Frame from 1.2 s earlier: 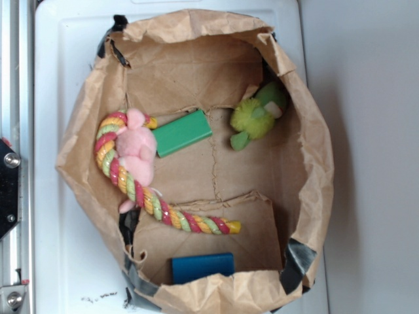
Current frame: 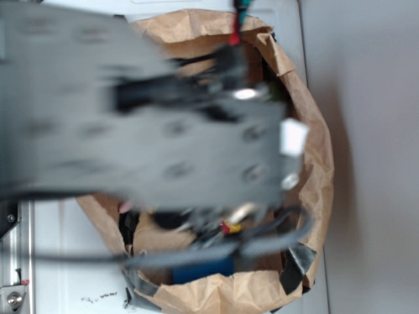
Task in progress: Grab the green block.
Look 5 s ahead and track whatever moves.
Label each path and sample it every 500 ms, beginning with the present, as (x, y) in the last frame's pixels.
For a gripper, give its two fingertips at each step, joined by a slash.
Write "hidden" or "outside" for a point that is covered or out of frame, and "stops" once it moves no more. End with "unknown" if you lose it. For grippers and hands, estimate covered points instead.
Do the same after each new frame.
green block: hidden hidden (182, 133) (182, 133) (182, 133) (182, 135) (180, 139) (167, 147) (175, 142) (214, 118) (233, 99)
multicolored twisted rope: (148, 181) (148, 181) (148, 181) (148, 181) (148, 181) (147, 182) (145, 184) (131, 192) stops
black robot gripper: (219, 131)/(219, 200) (209, 110)/(214, 174) (193, 106)/(206, 165) (188, 105)/(203, 163) (193, 106)/(208, 162) (177, 112)/(191, 164) (159, 127)/(173, 164) (145, 137)/(158, 169) (162, 129)/(172, 162) (208, 102)/(211, 138) (226, 83)/(226, 121)

